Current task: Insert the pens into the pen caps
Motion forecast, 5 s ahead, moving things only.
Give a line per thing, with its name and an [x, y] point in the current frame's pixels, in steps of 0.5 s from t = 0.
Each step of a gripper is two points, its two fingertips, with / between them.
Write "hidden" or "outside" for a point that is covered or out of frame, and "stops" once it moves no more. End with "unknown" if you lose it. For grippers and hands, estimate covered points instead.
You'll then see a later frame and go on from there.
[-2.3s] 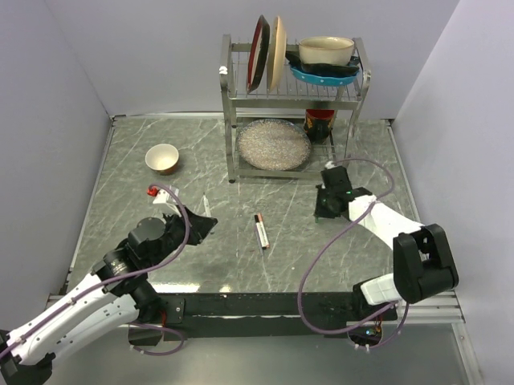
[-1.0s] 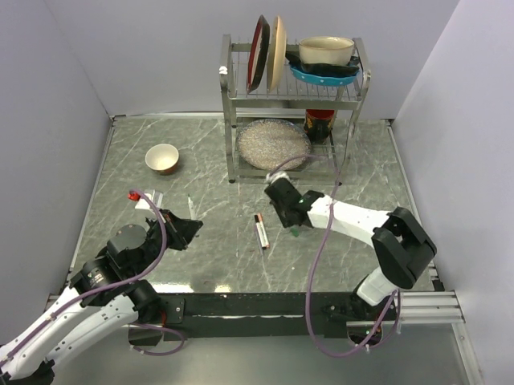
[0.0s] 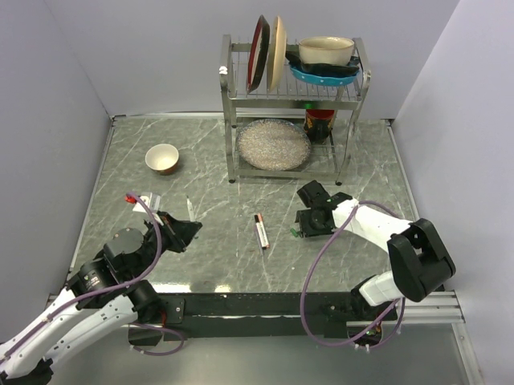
white pen with green tip: [191, 212] [192, 213] [190, 213] [193, 215] [213, 227] [232, 239] [241, 245] [246, 248] [250, 247] stops
robot's left gripper: [199, 222]/[199, 222] [199, 223]/[200, 223] [198, 224]/[199, 224] [197, 223]/[198, 223] [213, 229]/[214, 229] [242, 252]/[243, 252] [245, 255]/[245, 255] [250, 257]/[250, 257] stops
robot's right gripper: [298, 223]/[300, 233] [295, 226]/[296, 236] [293, 227]/[294, 233] [297, 228]/[298, 231] [293, 226]/[295, 228] [288, 236]/[290, 237] [279, 233]/[281, 233] [264, 222]/[265, 223] [256, 220]/[258, 220] stops

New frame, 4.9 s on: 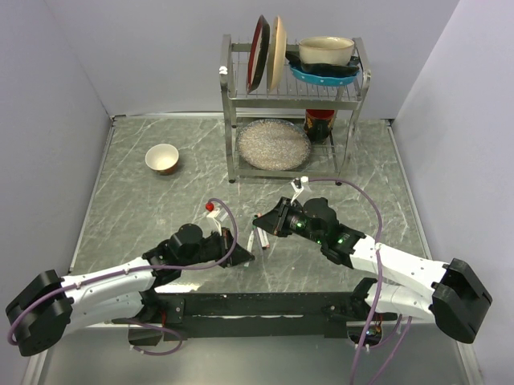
green pen cap: hidden hidden [255, 235] [251, 230] [247, 228] [247, 230] hidden hidden hidden hidden hidden
robot's right gripper: [254, 221]/[256, 222] [254, 220]/[255, 220] [253, 227]/[254, 227] [253, 233]/[255, 231] [249, 228]/[254, 219] [237, 220]/[243, 214] [240, 229]/[240, 229] [247, 233]/[248, 232] [244, 232]/[245, 231] [244, 228]/[245, 228] [239, 226]/[240, 225]

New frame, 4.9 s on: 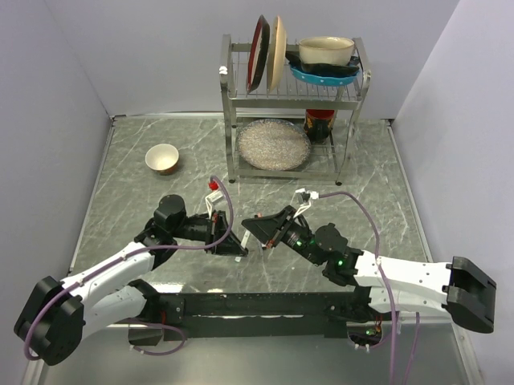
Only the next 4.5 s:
white pen with green tip: [243, 245] [241, 241] [236, 224] [231, 211] [230, 229] [236, 242] [248, 239] [253, 237] stops
green pen cap: hidden hidden hidden [231, 191] [230, 211] [233, 226] [244, 224] [249, 222] stops
robot's left gripper: [247, 249]/[247, 250] [246, 249]/[246, 250] [244, 235]/[244, 235] [237, 218]/[237, 219] [236, 241]/[237, 241] [237, 247]/[239, 246] [228, 229]/[245, 225] [215, 219]/[229, 228] [209, 219]/[223, 230] [209, 219]/[223, 231]
robot's right gripper: [241, 226]/[242, 225] [240, 224]/[241, 224] [234, 230]/[240, 227] [258, 236]/[268, 228] [267, 240]/[283, 237] [263, 247]/[283, 246] [273, 243]/[292, 244] [289, 231]/[309, 234] [292, 227]/[312, 229] [292, 227]/[313, 229]

